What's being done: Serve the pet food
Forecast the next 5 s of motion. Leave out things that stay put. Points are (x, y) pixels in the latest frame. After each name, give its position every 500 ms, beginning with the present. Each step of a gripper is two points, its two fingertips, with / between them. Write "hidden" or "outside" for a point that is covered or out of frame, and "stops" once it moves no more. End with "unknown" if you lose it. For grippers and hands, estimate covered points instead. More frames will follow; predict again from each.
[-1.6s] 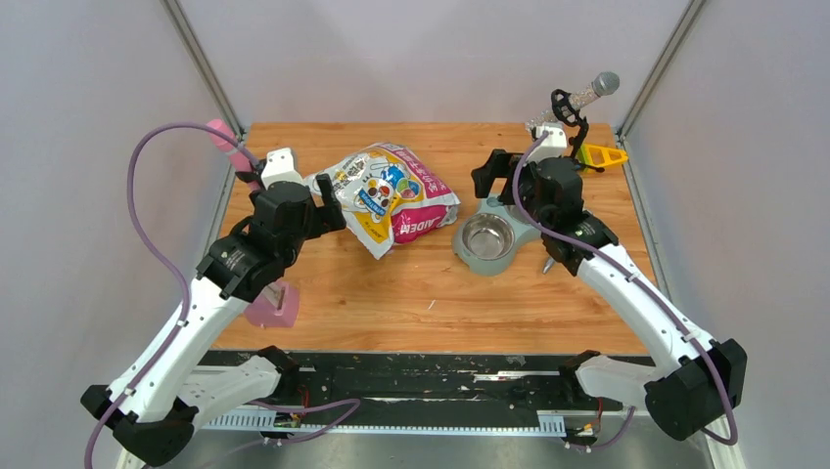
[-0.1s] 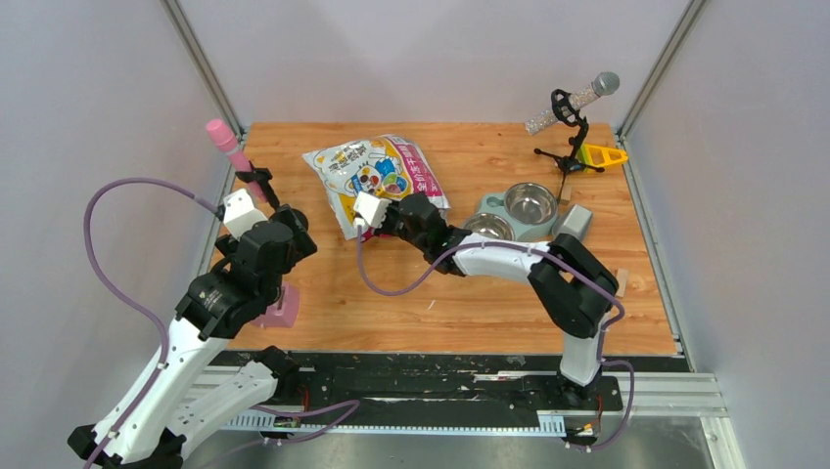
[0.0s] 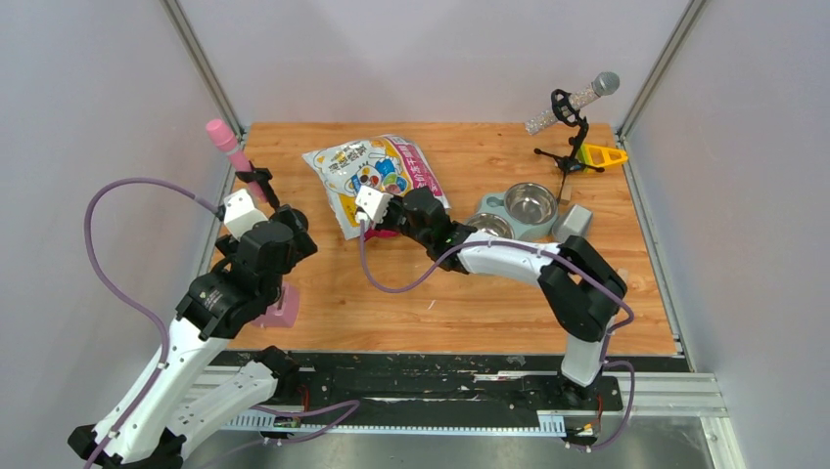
colorful pet food bag: (380, 184) (378, 183) (378, 182) (387, 183) (401, 211) (411, 250) (418, 252) (421, 253) (424, 254) (427, 252) (429, 246)
robot's left gripper: (267, 249)/(304, 230) (268, 254)/(306, 236) (265, 260)/(304, 243) (261, 257)/(297, 236) (294, 244)/(329, 226) (340, 233)/(374, 223) (375, 236)/(404, 235) (394, 237)/(418, 247) (405, 238)/(425, 251) (410, 240)/(428, 256) (406, 246)/(427, 262)
robot's right gripper: (377, 202)/(378, 201) (377, 239)/(366, 203) (357, 220)/(357, 218) (376, 191)/(377, 189) (398, 211)/(399, 210) (410, 268)/(416, 257) (425, 206)/(455, 198) (415, 200)/(439, 205) (406, 170)/(419, 172) (404, 163)/(405, 163) (389, 162)/(391, 162)

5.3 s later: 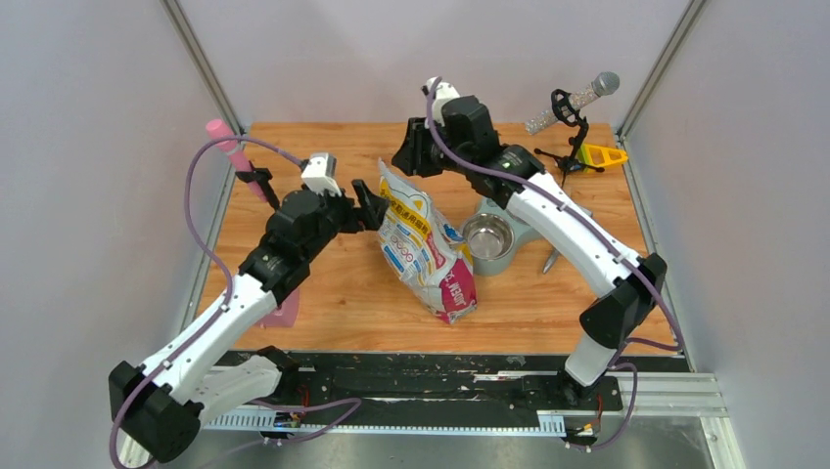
colorful pet food bag: (428, 245) (427, 246) (428, 245) (436, 256) stops
robot's left gripper: (357, 202)/(389, 202) (373, 200)/(402, 200) (371, 205)/(399, 204) (375, 206)/(401, 204) (391, 224)/(410, 231) (396, 236)/(412, 246) (397, 239)/(413, 248) (404, 243)/(420, 253) (405, 241)/(421, 251) (406, 240)/(422, 249) (402, 234)/(420, 242)
robot's right gripper: (394, 161)/(404, 159) (410, 218)/(444, 199) (452, 247)/(453, 246) (450, 275)/(451, 274) (432, 247)/(458, 227) (440, 233)/(453, 230) (444, 232)/(453, 231) (434, 235)/(447, 232) (437, 236)/(447, 233) (433, 250)/(442, 247) (432, 246)/(433, 246)

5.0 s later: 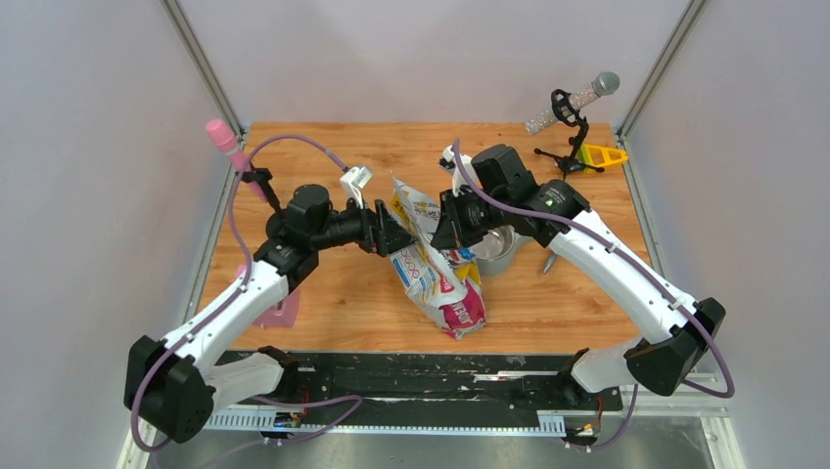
colorful pet food bag: (437, 259) (437, 260) (437, 260) (437, 260) (436, 260) (430, 260) (425, 260) (424, 259) (416, 249) (400, 229) (385, 211)
robot's left gripper: (401, 232)/(419, 240) (396, 221)/(418, 225) (407, 229)/(421, 230) (415, 232)/(415, 232) (416, 233)/(416, 233) (376, 242)/(376, 242) (339, 234)/(363, 234) (368, 230)/(396, 232) (347, 209)/(347, 209) (349, 165)/(349, 165) (330, 151)/(366, 156)
robot's right gripper: (431, 246)/(432, 246) (430, 247)/(431, 247) (428, 248)/(429, 247) (442, 239)/(443, 238) (417, 234)/(434, 228) (450, 208)/(451, 207) (448, 206)/(449, 206) (441, 208)/(442, 207) (440, 192)/(441, 192) (436, 178)/(438, 178) (435, 173)/(473, 170)

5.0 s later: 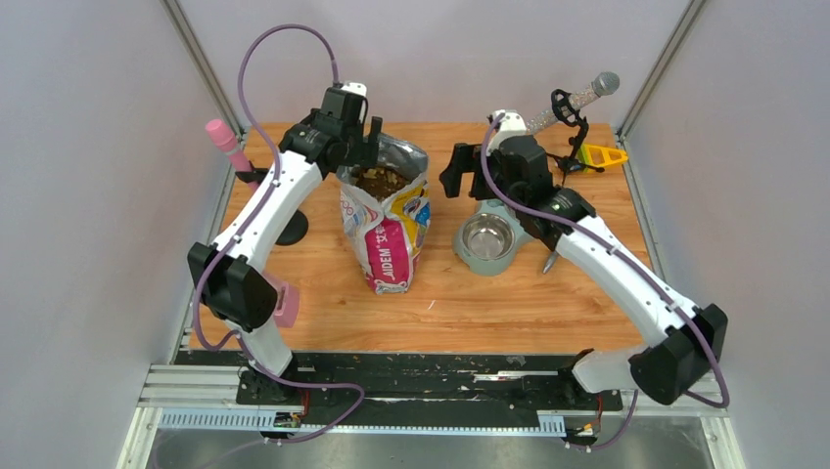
metal scoop: (567, 236) (567, 236) (567, 236) (566, 235) (536, 207) (508, 200) (516, 227) (578, 297) (600, 316) (601, 314) (592, 312)
robot's left gripper: (330, 152)/(367, 157) (308, 144)/(351, 146) (301, 180)/(342, 177) (300, 181)/(340, 177) (319, 178)/(356, 176) (355, 178)/(386, 180) (385, 173)/(409, 173) (387, 164)/(411, 160) (385, 181)/(411, 182) (380, 187)/(407, 193) (377, 186)/(405, 192)
robot's right gripper: (443, 175)/(481, 173) (538, 216)/(572, 239) (542, 260)/(567, 280) (557, 256)/(563, 261) (551, 225)/(558, 227) (524, 208)/(531, 206) (517, 189)/(518, 189) (519, 177)/(520, 176) (527, 210)/(563, 228) (574, 258)/(605, 280) (574, 262)/(591, 275)

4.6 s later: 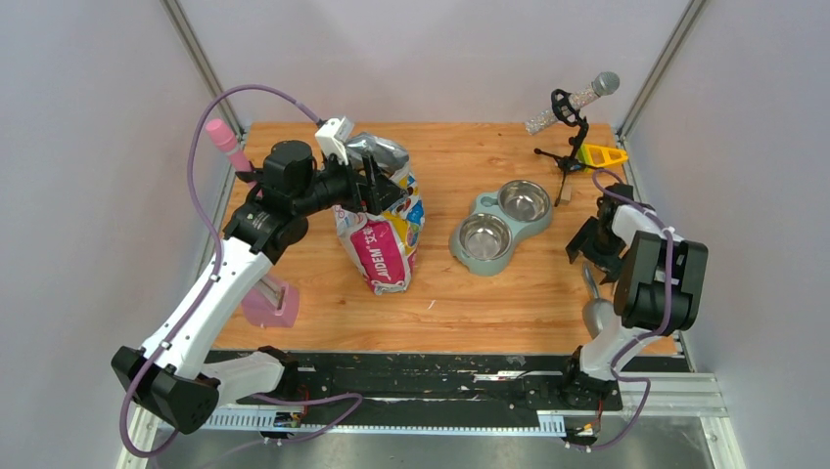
metal scoop: (600, 314) (589, 311) (581, 311) (579, 316) (568, 296) (541, 236) (500, 198) (482, 205) (475, 191) (466, 186) (451, 234)
robot's left gripper: (380, 187)/(407, 193) (377, 186)/(405, 192) (375, 186)/(404, 192) (373, 185)/(403, 194) (372, 185)/(402, 194) (391, 191)/(414, 205) (427, 209)/(441, 239) (453, 210)/(460, 238) (467, 233)/(467, 233) (437, 213)/(437, 213) (423, 248)/(423, 248)
robot's right gripper: (573, 262)/(601, 281) (573, 264)/(589, 275) (518, 257)/(537, 268) (540, 279)/(559, 274) (553, 291)/(558, 289) (531, 191)/(538, 186) (513, 167)/(517, 161) (497, 172)/(499, 166) (499, 174)/(505, 164) (501, 207)/(516, 205) (487, 223)/(502, 230)

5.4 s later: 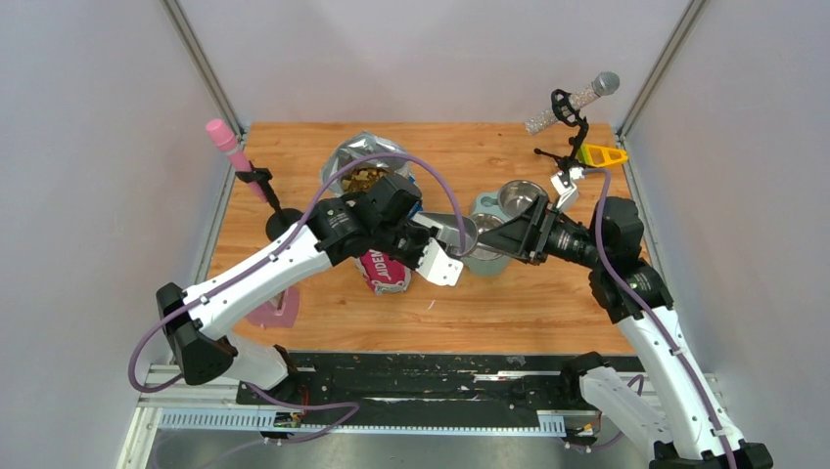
colorful pet food bag: (376, 211) (376, 211) (376, 211) (376, 211) (376, 211) (376, 211) (376, 212) (377, 218) (381, 228) (398, 239) (406, 249)
metal scoop: (460, 234) (460, 234) (461, 234) (479, 232) (486, 235) (486, 236) (492, 235) (484, 222) (469, 207) (464, 243) (456, 253)
robot's left gripper: (435, 252)/(435, 252) (436, 252)/(436, 252) (437, 253)/(436, 253) (415, 153)/(444, 193) (285, 151)/(329, 146) (309, 183)/(345, 176) (339, 184)/(339, 184) (341, 168)/(341, 168) (397, 174)/(397, 174) (427, 192)/(427, 192) (442, 206)/(442, 206)
robot's right gripper: (479, 237)/(488, 244) (481, 247)/(487, 251) (483, 246)/(487, 248) (497, 242)/(501, 245) (503, 247)/(509, 249) (502, 249)/(508, 251) (506, 248)/(511, 250) (512, 235)/(518, 237) (487, 214)/(492, 216) (486, 241)/(493, 245) (458, 260)/(465, 263)

